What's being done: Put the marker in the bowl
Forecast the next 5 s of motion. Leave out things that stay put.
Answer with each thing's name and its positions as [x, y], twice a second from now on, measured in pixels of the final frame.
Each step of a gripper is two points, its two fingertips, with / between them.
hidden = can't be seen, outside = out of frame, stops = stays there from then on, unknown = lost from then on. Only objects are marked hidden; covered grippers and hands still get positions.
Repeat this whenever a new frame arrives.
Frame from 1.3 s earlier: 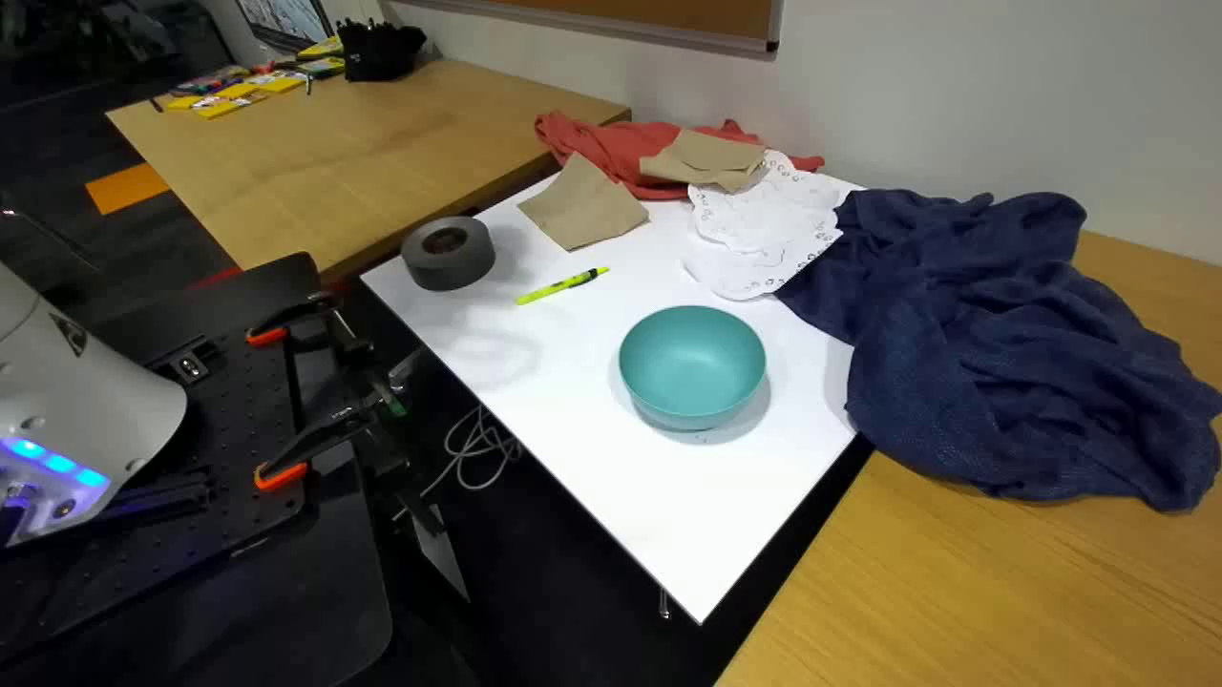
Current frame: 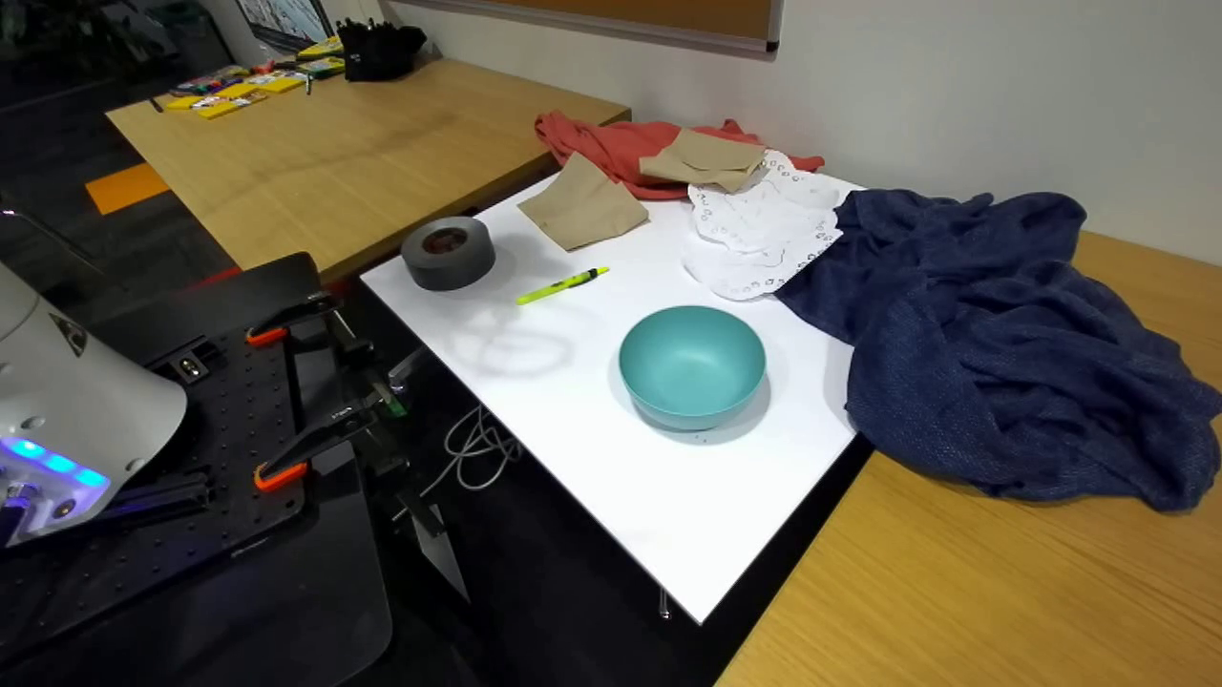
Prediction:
yellow highlighter marker: [563, 284] [563, 284] [563, 284] [563, 284] [563, 284] [563, 284] [563, 284] [563, 284] [569, 279] [592, 260] [637, 231]
gripper: outside [447, 78]/[430, 54] [515, 156]/[495, 128] [552, 209]/[533, 180] [565, 237]/[546, 208] [570, 263]/[551, 234] [569, 282]/[550, 253] [571, 296]/[553, 266] [571, 297]/[562, 282] [576, 284]/[573, 279] [641, 232]/[638, 227]

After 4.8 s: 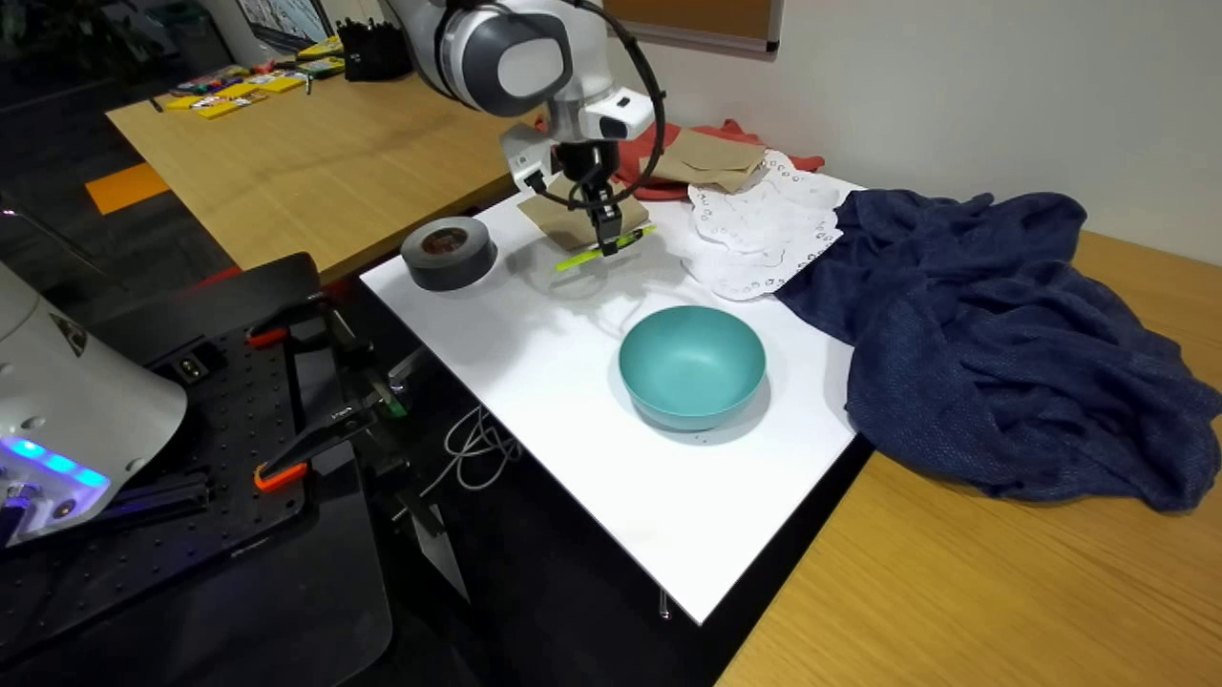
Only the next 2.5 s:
yellow highlighter marker: [605, 248] [681, 225] [719, 246] [713, 279] [711, 356] [708, 361]
gripper: [610, 253]/[607, 248] [689, 223]/[687, 217] [723, 249]/[722, 243] [714, 282]/[714, 275] [703, 305]/[707, 276] [700, 306]/[706, 261]

